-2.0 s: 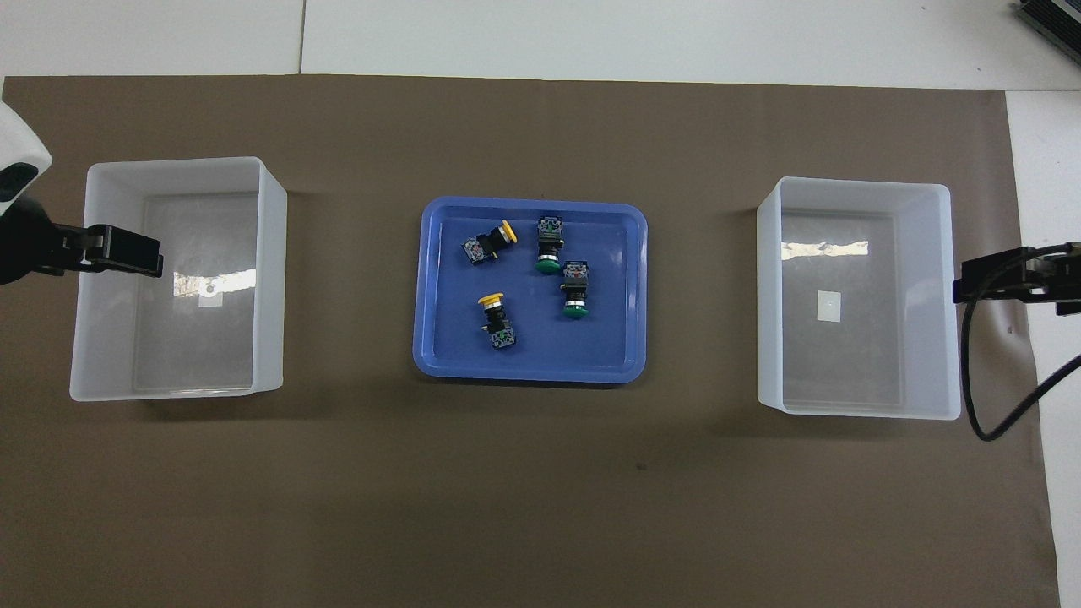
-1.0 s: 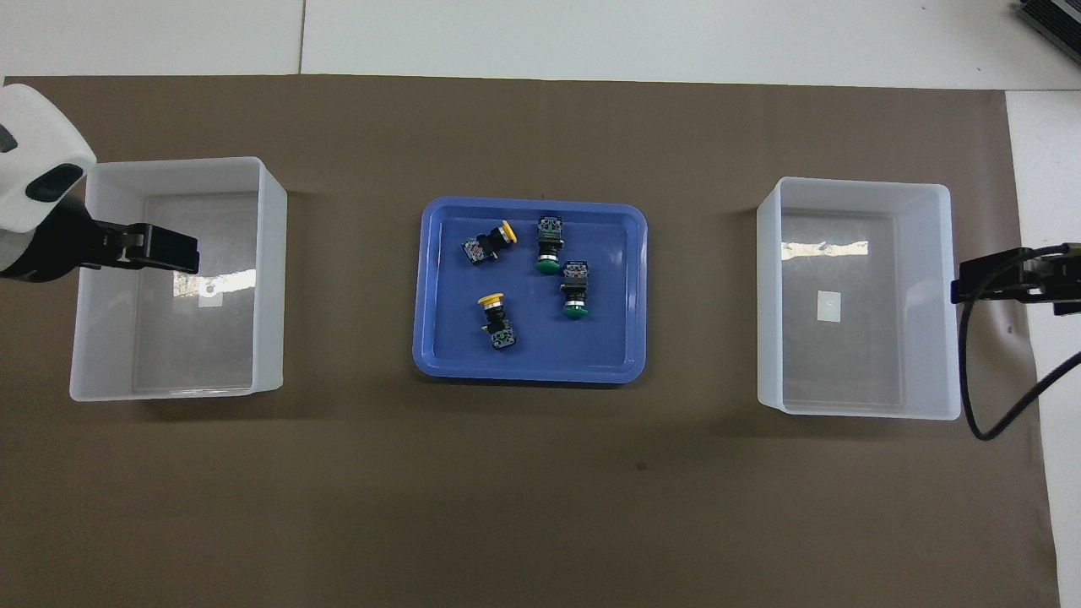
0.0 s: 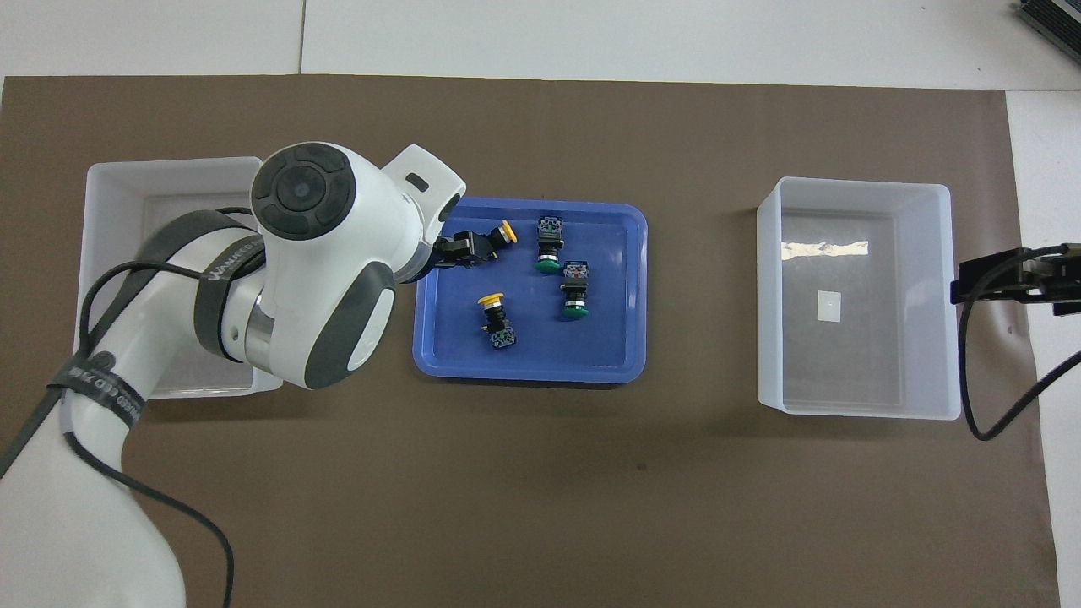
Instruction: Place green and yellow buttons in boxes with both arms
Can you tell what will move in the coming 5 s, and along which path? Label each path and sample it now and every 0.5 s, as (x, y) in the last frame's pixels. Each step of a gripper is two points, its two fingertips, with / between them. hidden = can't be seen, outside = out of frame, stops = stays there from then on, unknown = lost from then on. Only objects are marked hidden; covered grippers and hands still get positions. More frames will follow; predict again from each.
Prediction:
yellow push button: (497, 321) (497, 321) (497, 321) (497, 321) (493, 322) (481, 314) (436, 268) (338, 229) (239, 243) (231, 273) (240, 280)
robot's left gripper: (464, 257)/(397, 266) (491, 256)/(433, 264) (515, 284)/(457, 289) (515, 302)/(458, 305) (499, 311)/(472, 312) (496, 308)/(471, 310) (476, 265)/(450, 269) (341, 209)/(312, 213) (243, 229)/(216, 229) (245, 257)/(220, 255) (256, 267)/(232, 266)
robot's right gripper: (1057, 303)/(959, 293) (1056, 303)/(959, 293) (1055, 305)/(958, 294) (1052, 306)/(956, 295) (1038, 307)/(943, 298) (1028, 303)/(933, 295) (1033, 299)/(938, 290) (1029, 288)/(935, 280) (962, 279)/(872, 269) (746, 252)/(674, 239) (631, 263)/(567, 253)

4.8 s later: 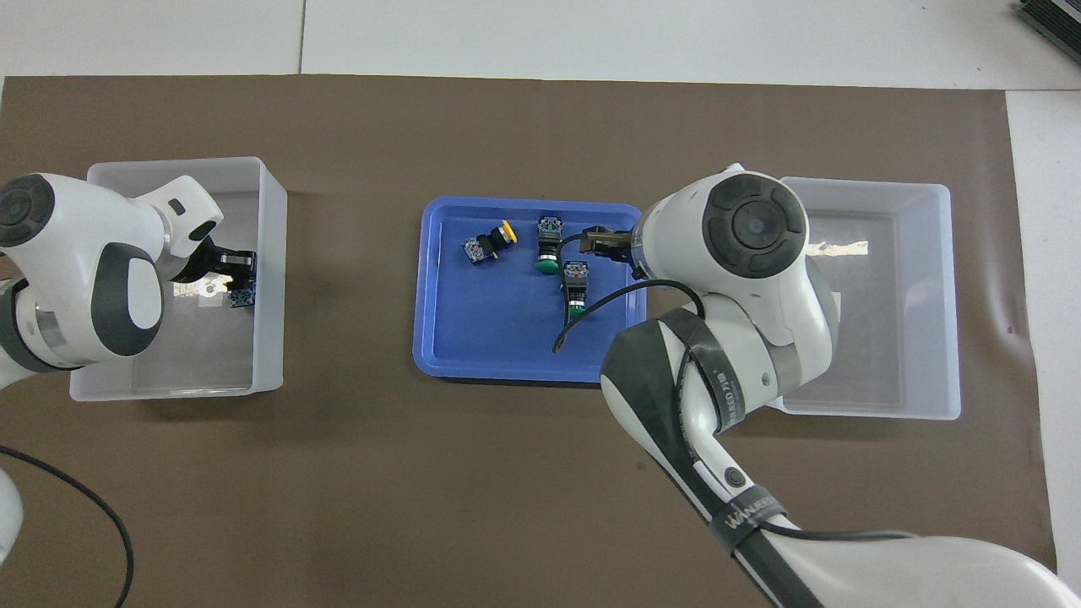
green push button: (574, 289) hidden hidden hidden hidden (657, 272) (794, 267) (853, 260) (857, 268) (855, 284) (848, 298)
robot's left gripper: (255, 267)/(231, 266) (254, 267)/(230, 265) (254, 258)/(210, 255) (217, 225)/(166, 222) (307, 204)/(257, 221) (397, 192)/(365, 230) (478, 215)/(460, 258) (479, 216)/(466, 258) (485, 228)/(473, 269) (491, 233)/(480, 271) (494, 241)/(486, 268)
robot's right gripper: (672, 258)/(606, 247) (598, 277)/(539, 276) (602, 288)/(545, 293) (606, 297)/(556, 302) (597, 303)/(569, 306) (636, 299)/(608, 299) (831, 286)/(798, 283) (884, 280)/(854, 279) (859, 282)/(831, 280) (873, 301)/(846, 301) (868, 305)/(840, 304)

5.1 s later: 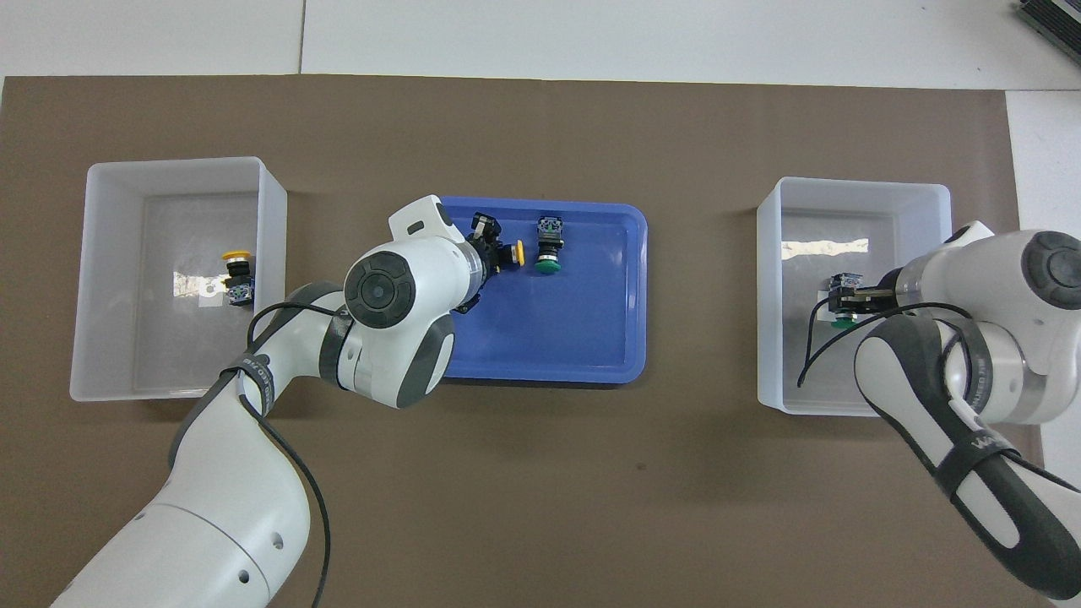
yellow push button: (498, 255) (503, 260) (422, 240) (304, 224) (204, 230) (167, 248) (160, 261) (173, 266) (183, 267) stops
green push button: (549, 243) (549, 243) (549, 243) (549, 243) (549, 243) hidden hidden hidden hidden (747, 226) (829, 272)
robot's left gripper: (495, 242)/(486, 269) (501, 246)/(488, 271) (480, 220)/(461, 245) (327, 201)/(297, 220) (197, 213)/(164, 218) (176, 237)/(145, 232) (169, 257)/(142, 247) (182, 260)/(156, 249) (193, 260)/(167, 249) (199, 266)/(157, 248) (146, 251)/(99, 229)
robot's right gripper: (873, 306)/(837, 304) (895, 292)/(832, 290) (927, 270)/(855, 270) (869, 260)/(795, 254) (684, 235)/(613, 221) (587, 233)/(527, 215) (583, 236)/(526, 223) (572, 247)/(543, 243) (584, 246)/(558, 242) (743, 226)/(711, 220) (855, 273)/(825, 273)

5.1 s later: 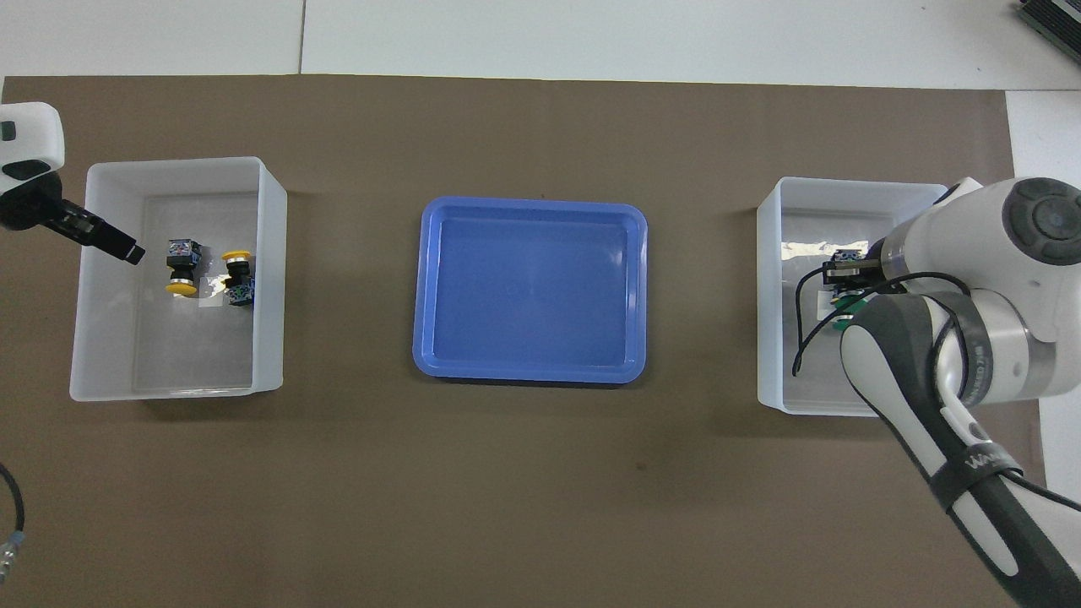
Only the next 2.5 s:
green push button: (848, 282) (828, 305) (818, 311) stops
robot's left gripper: (132, 255)/(84, 233) (130, 257)/(65, 247) (167, 260)/(97, 261) (206, 305)/(128, 306) (183, 270)/(93, 273) (180, 264)/(90, 268)
robot's right gripper: (865, 283)/(836, 283) (843, 305)/(812, 306) (872, 283)/(807, 283) (962, 266)/(880, 263) (1056, 280)/(956, 273) (1055, 292)/(955, 285)

